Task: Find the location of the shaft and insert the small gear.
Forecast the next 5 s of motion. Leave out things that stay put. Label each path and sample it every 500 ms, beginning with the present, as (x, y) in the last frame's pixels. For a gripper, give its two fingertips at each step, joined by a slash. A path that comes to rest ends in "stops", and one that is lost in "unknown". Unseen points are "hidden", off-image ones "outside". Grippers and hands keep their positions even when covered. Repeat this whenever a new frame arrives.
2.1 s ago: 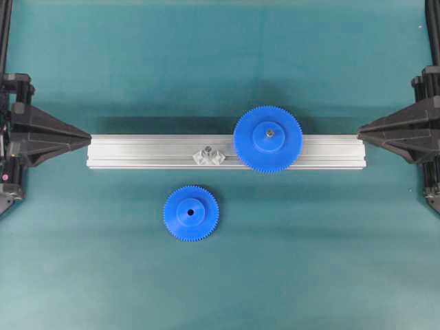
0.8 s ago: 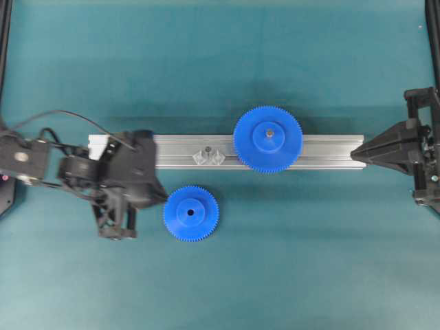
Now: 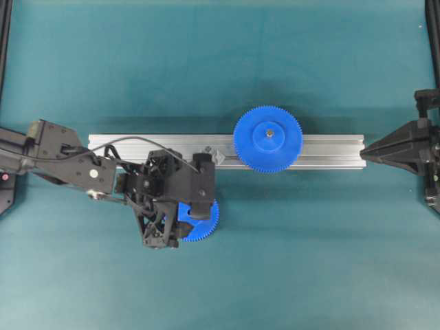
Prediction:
small blue gear: (191, 213) (191, 213) (191, 213) (196, 211) (204, 199) (206, 178) (208, 157) (210, 150) stops
robot's left gripper: (207, 192)/(204, 235) (206, 196)/(203, 238) (205, 198)/(201, 237) (207, 201)/(204, 233) (221, 169)/(217, 204) (223, 136)/(221, 171) (224, 137)/(222, 171) (225, 128)/(223, 161) (226, 127)/(224, 161) (227, 122)/(225, 167) (235, 112)/(234, 160)

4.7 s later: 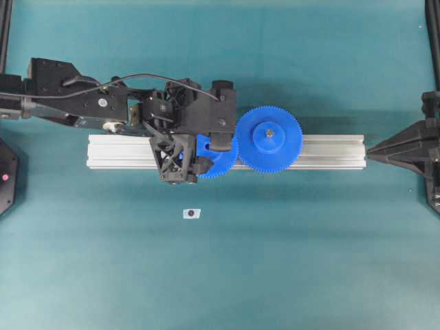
robot's left gripper: (227, 121)/(226, 167) (235, 109)/(234, 151) (223, 141)/(223, 146) (232, 140)/(232, 145) (219, 142)/(219, 147) (228, 143)/(227, 148) (227, 150)/(227, 155) (220, 151)/(220, 156) (189, 157)/(187, 172) (173, 152)/(170, 179) (158, 139)/(157, 171)

